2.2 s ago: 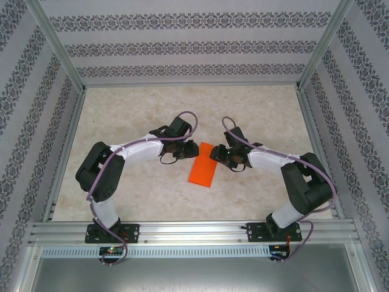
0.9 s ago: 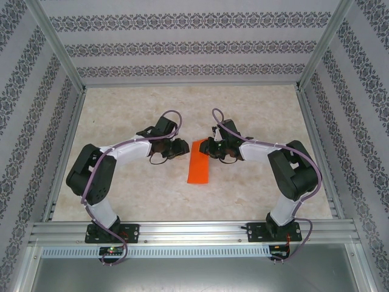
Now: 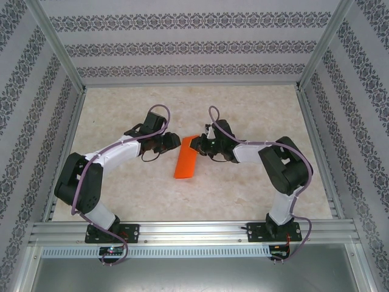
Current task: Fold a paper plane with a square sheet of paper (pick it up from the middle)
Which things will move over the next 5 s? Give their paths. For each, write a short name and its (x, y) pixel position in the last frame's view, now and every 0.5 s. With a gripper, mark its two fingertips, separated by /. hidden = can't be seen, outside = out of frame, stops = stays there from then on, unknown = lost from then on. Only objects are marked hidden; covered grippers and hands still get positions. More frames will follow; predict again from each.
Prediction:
robot's left gripper: (172, 147)/(178, 144) (173, 153)/(180, 149) (173, 160)/(181, 156) (178, 166)/(186, 162) (184, 164)/(189, 162) (186, 160)/(190, 159) (187, 160)/(190, 158) (187, 160)/(190, 158) (185, 158)/(190, 155) (178, 152)/(185, 148) (176, 161)/(180, 160)
robot's right gripper: (189, 146)/(190, 147) (199, 146)/(205, 150) (194, 152)/(201, 155) (194, 153)/(201, 156) (197, 154)/(205, 158) (188, 170)/(198, 167) (172, 180)/(183, 172) (177, 178)/(184, 173) (182, 170)/(182, 170) (188, 170)/(188, 170) (188, 167)/(188, 167)

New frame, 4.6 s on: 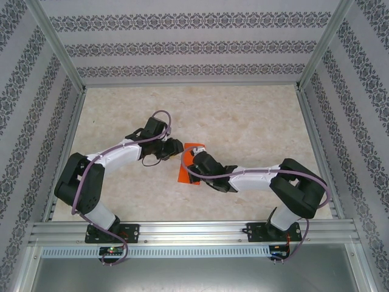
robot's left gripper: (177, 154)/(183, 151) (177, 163)/(181, 161) (177, 165)/(186, 159) (182, 166)/(190, 160) (186, 164)/(192, 160) (188, 162)/(193, 158) (188, 162)/(194, 158) (187, 161)/(193, 157) (179, 157)/(186, 153) (178, 166)/(181, 164) (183, 172)/(184, 172)
robot's right gripper: (189, 169)/(189, 169) (189, 167)/(189, 167) (188, 169)/(189, 169) (185, 173)/(186, 172) (186, 181)/(195, 173) (182, 184)/(192, 174) (179, 178)/(187, 171) (186, 174)/(186, 174) (191, 172)/(191, 172) stops

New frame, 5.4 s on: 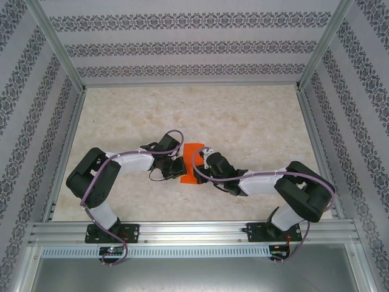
robot's left gripper: (184, 175)/(185, 175) (184, 176)/(185, 175) (185, 174)/(186, 174) (185, 174)/(186, 174) (185, 174)/(186, 174) (185, 174)/(186, 174) (185, 174)/(186, 174) (185, 174)/(186, 174) (183, 172)/(186, 170) (191, 161)/(194, 159) (193, 163)/(196, 161)
robot's right gripper: (194, 170)/(194, 170) (200, 169)/(201, 169) stops

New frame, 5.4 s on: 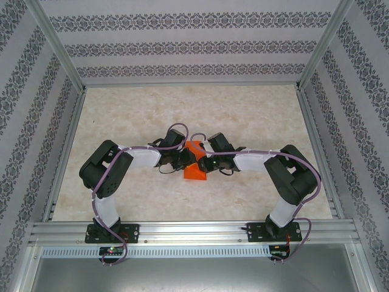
robot's right gripper: (199, 166)/(202, 165) (198, 158)/(200, 158) (196, 170)/(197, 170) (197, 174)/(198, 174) (193, 176)/(196, 176) (199, 178)/(201, 178) (200, 178)/(202, 178) (201, 179)/(203, 179) (203, 181)/(205, 182) (204, 174)/(206, 175) (199, 175)/(201, 176)

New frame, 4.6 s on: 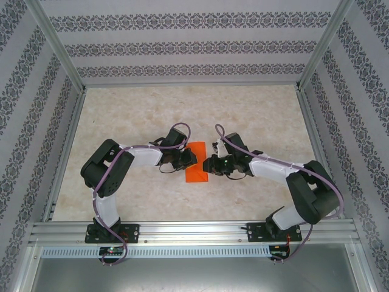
robot's right gripper: (202, 170)/(204, 171) (198, 174)/(201, 175) (197, 174)/(200, 175) (200, 176)/(202, 176) (204, 179)/(206, 179) (205, 180)/(207, 180) (205, 179)/(208, 180) (199, 172)/(202, 173) stops

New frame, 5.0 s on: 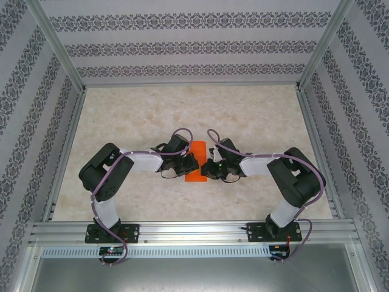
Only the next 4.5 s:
robot's left gripper: (197, 169)/(198, 169) (196, 169)/(197, 168) (190, 163)/(191, 163) (183, 158)/(184, 157) (185, 154)/(187, 153) (194, 165)/(196, 165) (194, 165)/(196, 164) (194, 165)/(196, 165) (194, 163)/(196, 162) (192, 159)/(195, 158)
robot's right gripper: (200, 175)/(201, 175) (200, 175)/(201, 175) (200, 175)/(201, 175) (200, 175)/(201, 175) (200, 175)/(201, 175) (200, 175)/(201, 176) (195, 174)/(197, 174) (201, 178)/(203, 179) (207, 168)/(212, 170) (203, 166)/(209, 169)

